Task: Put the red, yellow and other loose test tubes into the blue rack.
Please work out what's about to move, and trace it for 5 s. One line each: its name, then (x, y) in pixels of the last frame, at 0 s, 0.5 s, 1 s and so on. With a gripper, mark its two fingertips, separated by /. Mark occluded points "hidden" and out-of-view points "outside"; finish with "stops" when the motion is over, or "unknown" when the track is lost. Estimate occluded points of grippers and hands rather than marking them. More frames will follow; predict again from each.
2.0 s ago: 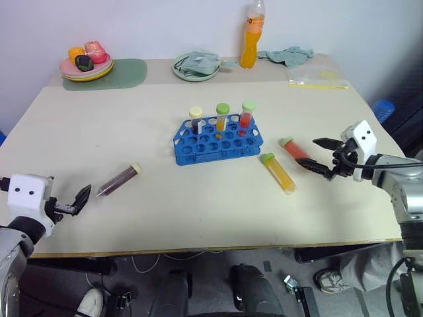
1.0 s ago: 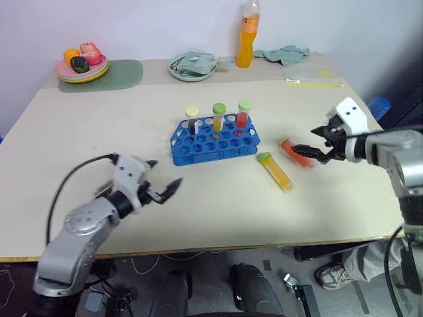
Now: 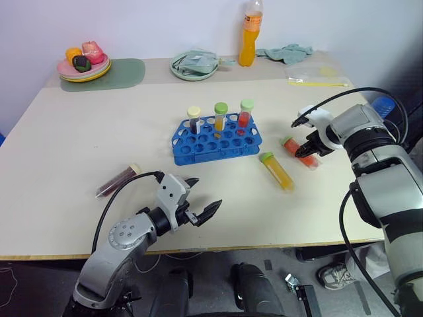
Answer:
red test tube with green cap: (299, 154) (261, 127) (253, 121) (251, 118) (251, 123) (249, 130) (249, 131) (249, 131) (249, 131) (249, 131) hidden
yellow test tube with green cap: (278, 172) (278, 172) hidden hidden hidden hidden (275, 171) (274, 170) (251, 157) (213, 135) (218, 124)
left gripper: (200, 179)/(222, 199) (190, 173)/(214, 191) (178, 156)/(204, 169) (178, 152)/(205, 165) (181, 151)/(208, 165) (184, 151)/(211, 166) (190, 165)/(214, 184) (206, 178)/(227, 203) (207, 180)/(228, 204) (202, 177)/(225, 199) (179, 160)/(204, 177)
right gripper: (295, 156)/(306, 140) (255, 133)/(266, 125) (247, 122)/(260, 120) (245, 119)/(258, 118) (243, 121)/(261, 117) (239, 126)/(264, 117) (251, 139)/(275, 129) (261, 162)/(282, 150) (242, 157)/(258, 148) (208, 141)/(220, 131) (210, 123)/(223, 118)

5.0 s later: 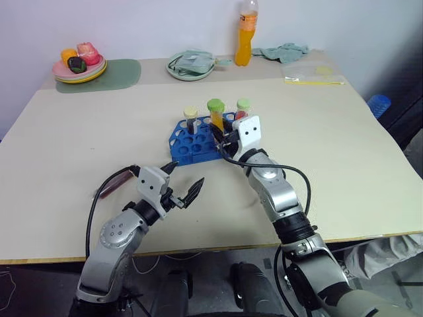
yellow test tube with green cap: (218, 124) (219, 124) (219, 129) (220, 133) (222, 137) (224, 137) stops
dark brown test tube with cream cap: (118, 181) (118, 181) (118, 181) (116, 182) (115, 182) (144, 147) (174, 113) (193, 120) (205, 131) (203, 136) (200, 141)
left gripper: (179, 160)/(204, 177) (179, 160)/(205, 176) (179, 162)/(205, 178) (138, 172)/(158, 185) (107, 184)/(119, 192) (136, 151)/(150, 156) (166, 118)/(181, 119) (185, 122)/(200, 125) (197, 132)/(211, 136) (193, 134)/(215, 140) (160, 149)/(194, 159)
right gripper: (210, 123)/(223, 118) (213, 124)/(227, 120) (211, 131)/(226, 126) (202, 149)/(217, 130) (192, 170)/(207, 138) (196, 180)/(209, 150) (199, 191)/(212, 162) (201, 190)/(215, 163) (202, 188)/(217, 162) (203, 188)/(216, 162) (229, 183)/(243, 158)

